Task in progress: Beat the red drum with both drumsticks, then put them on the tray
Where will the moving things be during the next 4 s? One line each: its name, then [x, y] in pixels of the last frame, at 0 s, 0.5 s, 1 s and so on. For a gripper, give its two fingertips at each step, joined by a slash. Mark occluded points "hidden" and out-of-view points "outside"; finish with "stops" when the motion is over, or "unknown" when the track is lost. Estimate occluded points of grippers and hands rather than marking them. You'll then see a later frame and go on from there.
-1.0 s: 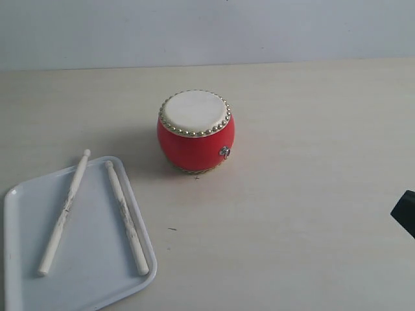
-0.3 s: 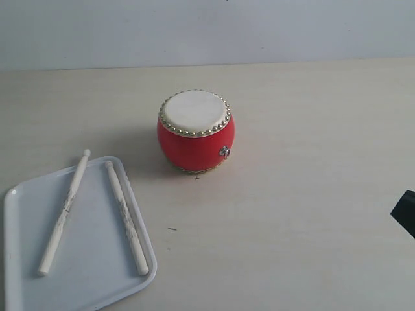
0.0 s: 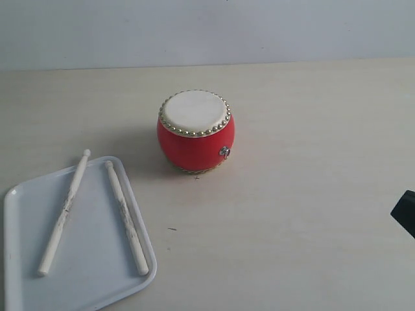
robot's right gripper: [393, 204]/[393, 204] [393, 204]/[393, 204] [393, 204]/[393, 204] [398, 203]/[399, 203] [407, 207]/[407, 207] outside stops

